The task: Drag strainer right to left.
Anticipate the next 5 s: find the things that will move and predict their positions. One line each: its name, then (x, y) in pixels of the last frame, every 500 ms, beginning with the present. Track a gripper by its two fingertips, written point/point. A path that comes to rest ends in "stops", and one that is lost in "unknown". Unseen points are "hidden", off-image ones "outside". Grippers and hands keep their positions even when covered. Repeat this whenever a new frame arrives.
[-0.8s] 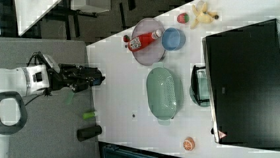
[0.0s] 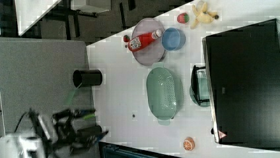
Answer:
green oval strainer: (164, 93) (164, 93) (164, 93) (164, 93) (163, 93) (156, 94) (147, 95) (137, 97) (129, 96) (122, 96) (116, 95)
robot gripper: (95, 111)/(108, 131) (119, 101)/(129, 121) (142, 91)/(149, 110) (166, 82)/(169, 99) (163, 87)/(165, 104) (155, 90)/(157, 106) (145, 91)/(146, 107) (135, 92)/(136, 108) (127, 92)/(128, 106) (121, 91)/(122, 105) (115, 90)/(116, 104)

